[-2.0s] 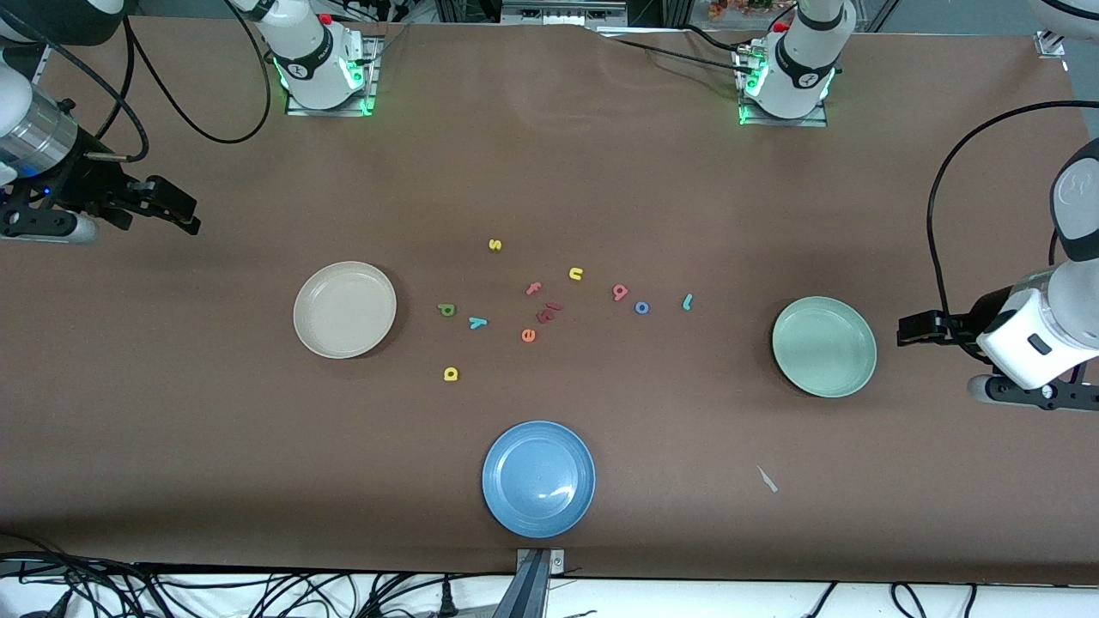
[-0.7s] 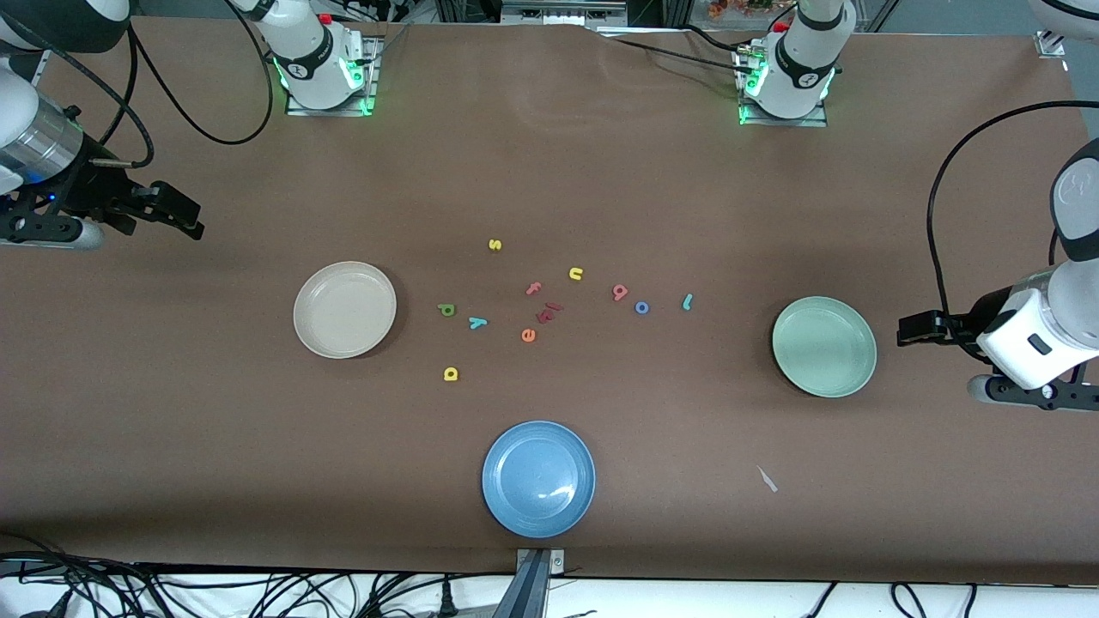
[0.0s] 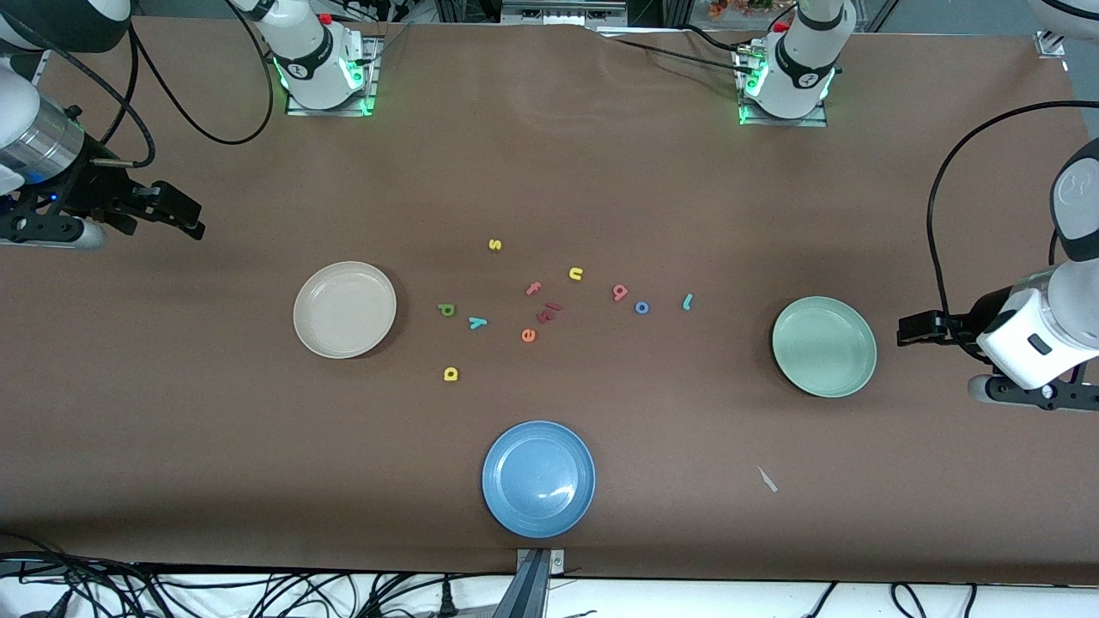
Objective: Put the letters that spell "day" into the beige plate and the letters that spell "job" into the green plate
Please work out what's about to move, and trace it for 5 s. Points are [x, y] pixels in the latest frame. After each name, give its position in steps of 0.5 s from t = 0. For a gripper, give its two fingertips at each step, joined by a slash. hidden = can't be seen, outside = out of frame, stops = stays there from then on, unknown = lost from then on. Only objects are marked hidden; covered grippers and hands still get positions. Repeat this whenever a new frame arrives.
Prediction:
robot's left gripper: [903, 337]/[971, 342] [903, 337]/[971, 342] [903, 337]/[971, 342] [903, 337]/[971, 342] [903, 337]/[970, 342] [903, 337]/[970, 342] [903, 337]/[970, 342] [903, 337]/[970, 342] [902, 337]/[970, 342] [902, 336]/[969, 342] [812, 313]/[865, 320]
robot's right gripper: [137, 230]/[199, 234] [137, 230]/[199, 234] [137, 230]/[199, 234] [138, 230]/[200, 234] [138, 230]/[200, 234] [138, 230]/[200, 234] [138, 230]/[201, 234] [139, 230]/[201, 234] [199, 245]/[259, 244] [310, 276]/[364, 280] [395, 292]/[435, 316]

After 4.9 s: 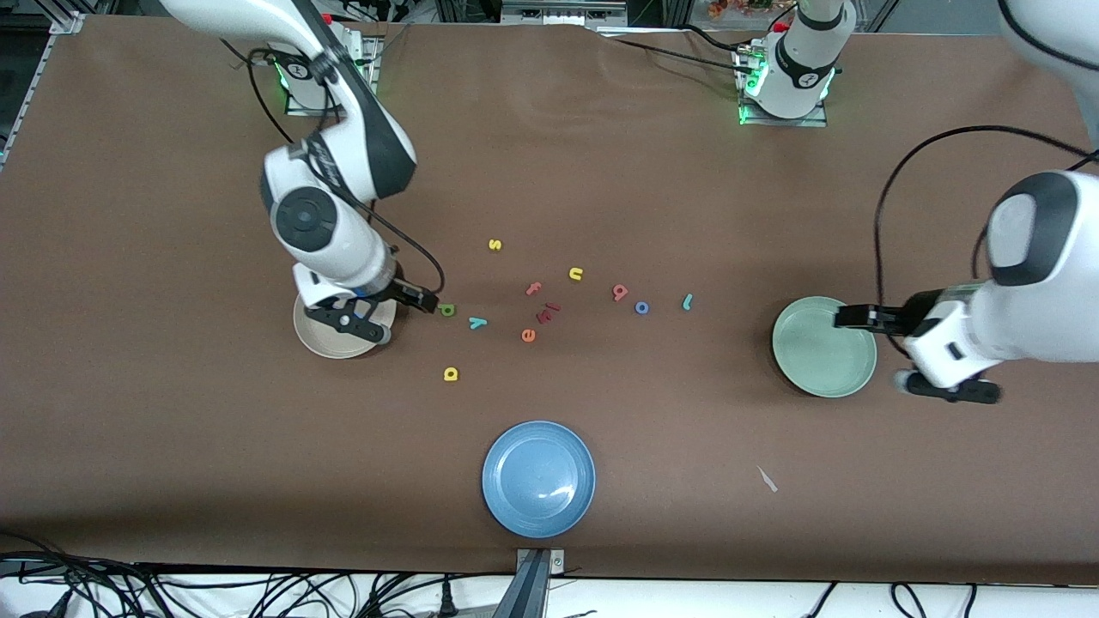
teal letter j: [687, 302] [687, 302] hidden hidden hidden hidden [841, 330] hidden hidden [847, 342] [847, 342]
robot's left gripper: [839, 318]/[895, 324] [723, 324]/[771, 326] [684, 311]/[719, 312] [682, 297]/[700, 297] [688, 296]/[692, 296] [734, 320]/[737, 320] [863, 317]/[867, 317] [857, 330]/[874, 331] [773, 338]/[820, 332] [670, 323]/[711, 309] [642, 323]/[674, 308]
robot's right gripper: [379, 290]/[424, 307] [424, 296]/[448, 331] [439, 298]/[455, 326] [440, 302]/[452, 322] [445, 315]/[445, 315] [437, 304]/[449, 324] [435, 292]/[452, 320] [442, 303]/[449, 314] [382, 300]/[391, 310] [335, 298]/[347, 310] [370, 295]/[398, 330]

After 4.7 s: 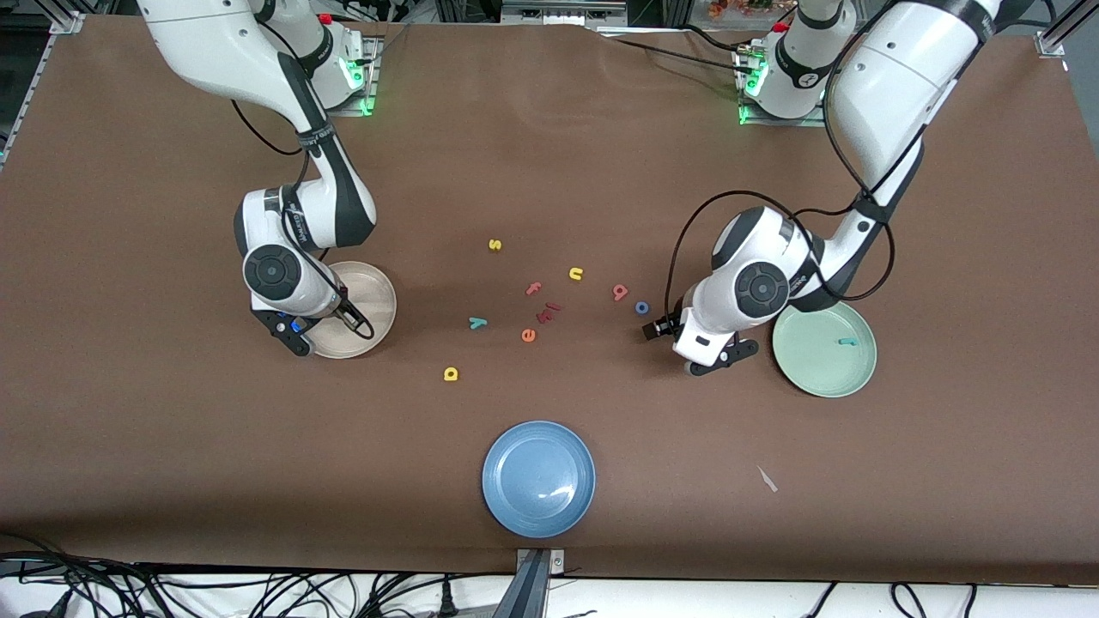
teal letter y: [477, 323] hidden hidden hidden hidden hidden hidden hidden hidden hidden [374, 321]
blue letter o: [642, 307] hidden hidden hidden hidden hidden hidden [826, 347] hidden [826, 347] [826, 347]
robot's left gripper: [655, 327]/[693, 312] [635, 319]/[666, 304] [631, 314]/[655, 301] [634, 315]/[654, 303] [634, 313]/[649, 304] [640, 316]/[649, 310] [749, 343]/[760, 338] [835, 344]/[847, 340] [777, 343]/[819, 331] [638, 310]/[682, 298] [610, 300]/[644, 292]
robot's right gripper: [335, 297]/[353, 315] [405, 299]/[428, 338] [466, 306]/[482, 342] [469, 310]/[481, 339] [474, 323]/[478, 333] [402, 321]/[410, 331] [353, 304]/[370, 323] [380, 300]/[419, 327] [415, 335]/[460, 347] [417, 373]/[461, 378] [440, 375]/[463, 378]

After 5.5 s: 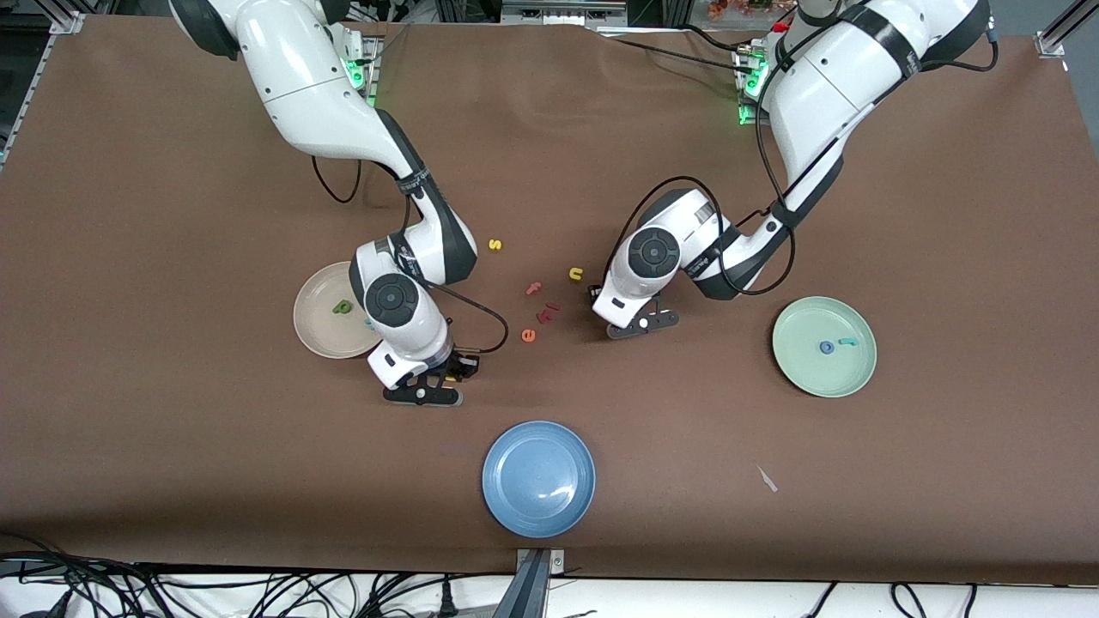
yellow letter a: [450, 374] hidden hidden hidden [347, 285] stops
robot's left gripper: [605, 294]/[637, 286] [612, 293]/[626, 290] [617, 299]/[631, 295] [715, 333]/[730, 328] [817, 338]/[832, 335] [807, 349]/[842, 343] [854, 369]/[909, 360] [877, 360]/[939, 350] [864, 346]/[923, 336] [861, 347]/[920, 336] [861, 360]/[924, 356]
robot's right gripper: [445, 376]/[458, 377] [398, 367]/[411, 368] [328, 317]/[342, 317] [320, 290]/[353, 292] [279, 293]/[332, 292] [198, 308]/[261, 309] [127, 232]/[193, 233] [110, 222]/[176, 225] [130, 220]/[195, 221] stops

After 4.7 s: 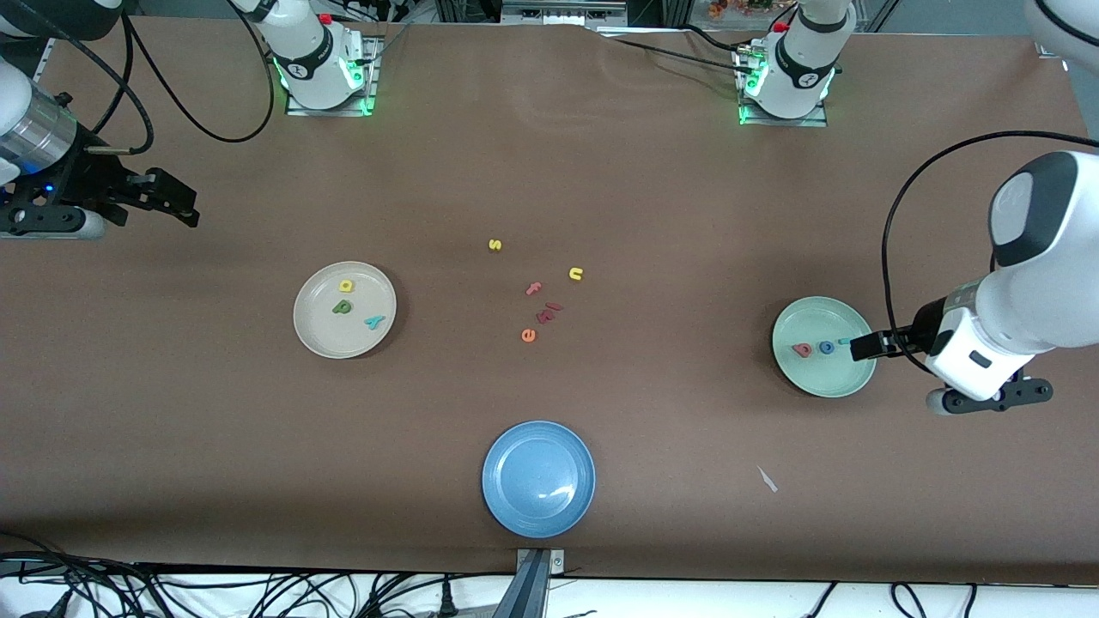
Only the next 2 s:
robot's left gripper: [857, 351]/[917, 341] [867, 360]/[932, 358] stops

